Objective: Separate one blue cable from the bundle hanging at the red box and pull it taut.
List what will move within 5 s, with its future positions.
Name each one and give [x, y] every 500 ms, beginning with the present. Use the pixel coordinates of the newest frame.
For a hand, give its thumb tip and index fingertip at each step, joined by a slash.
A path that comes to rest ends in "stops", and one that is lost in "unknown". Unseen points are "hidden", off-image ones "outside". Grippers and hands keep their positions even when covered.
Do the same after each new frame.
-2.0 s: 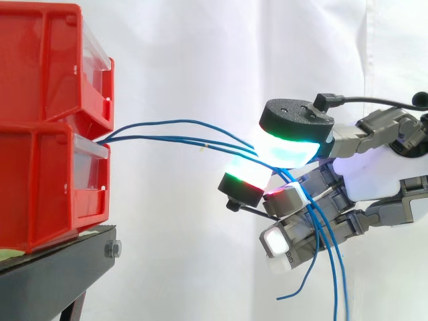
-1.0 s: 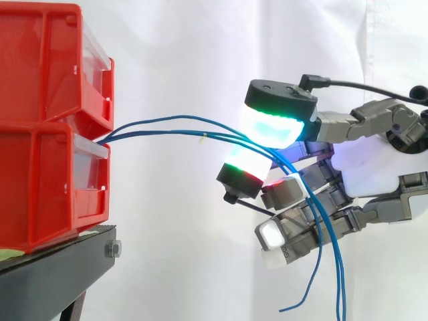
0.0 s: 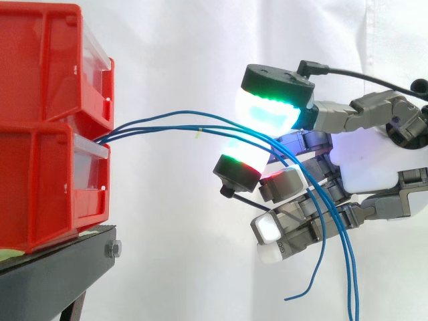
blue cable: [267, 141] [268, 143] [269, 144] [272, 145] [273, 144] [272, 142] stops
five-fingered robot hand: [254, 124]/[248, 146] [256, 128]/[248, 146] [257, 132]/[248, 147] [257, 131]/[249, 147] [255, 129]/[249, 147] [253, 127]/[248, 146] [251, 125]/[249, 145] [249, 125]/[250, 145] [250, 123]/[250, 145] [247, 114]/[249, 144] [245, 120]/[250, 144]

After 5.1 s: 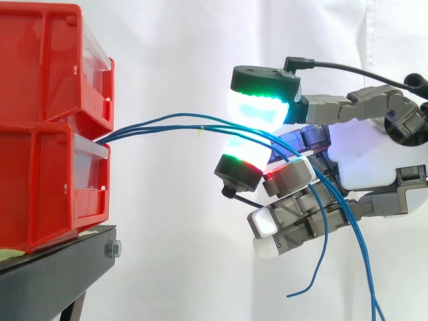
blue cable: [268, 136] [268, 133] [267, 126] [267, 125] [266, 125] [265, 123] [265, 123] [265, 123] [263, 122] [266, 125] [265, 132]
blue cable with yellow tag: [257, 142] [243, 157] [185, 212] [190, 210] [188, 210] [187, 210] stops
blue cable: [274, 140] [269, 137] [260, 127] [265, 126] [267, 128] [259, 125] [221, 170] [209, 199] [199, 200] [197, 201] [196, 202]
five-fingered robot hand: [245, 122]/[250, 144] [246, 120]/[250, 141] [247, 115]/[252, 134] [248, 114]/[253, 134] [248, 114]/[252, 134] [248, 112]/[250, 132] [248, 112]/[250, 132] [248, 112]/[251, 132] [248, 111]/[250, 131] [248, 114]/[254, 135] [245, 120]/[255, 141]

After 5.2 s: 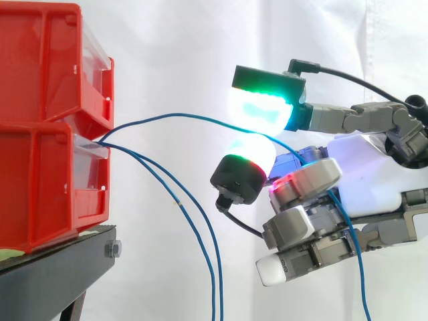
blue cable: [265, 135] [262, 139] [256, 144] [259, 157] [260, 153] [257, 148] [254, 148] [254, 147] [255, 145] [255, 148] [255, 152]
five-fingered robot hand: [244, 123]/[255, 143] [243, 127]/[252, 146] [241, 134]/[245, 152] [238, 144]/[237, 165] [236, 137]/[234, 159] [236, 135]/[234, 155] [237, 135]/[235, 155] [239, 134]/[236, 153] [238, 132]/[238, 150] [240, 134]/[240, 155] [242, 137]/[243, 161]

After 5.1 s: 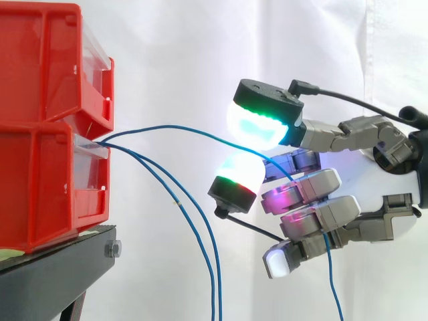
blue cable: [255, 152] [255, 152] [256, 151] [247, 167] [249, 159] [248, 153] [248, 148] [248, 150] stops
five-fingered robot hand: [243, 137]/[243, 162] [242, 141]/[246, 161] [243, 134]/[247, 162] [239, 155]/[242, 188] [230, 132]/[235, 168] [228, 133]/[236, 162] [226, 134]/[236, 156] [225, 137]/[238, 159] [225, 135]/[238, 158] [227, 137]/[237, 158] [229, 140]/[235, 159]

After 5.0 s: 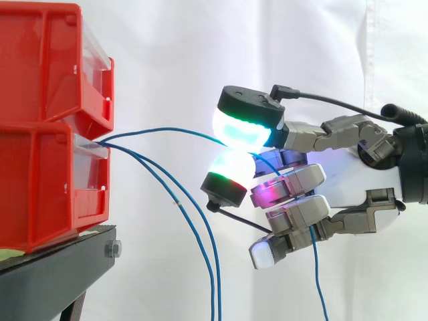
blue cable: [247, 151] [253, 154] [256, 155] [257, 160] [253, 160] [247, 161] [245, 162] [251, 165] stops
five-fingered robot hand: [229, 140]/[235, 159] [227, 142]/[236, 159] [227, 143]/[237, 159] [229, 148]/[239, 165] [229, 149]/[238, 167] [229, 151]/[235, 169] [229, 153]/[233, 171] [230, 154]/[234, 172] stops

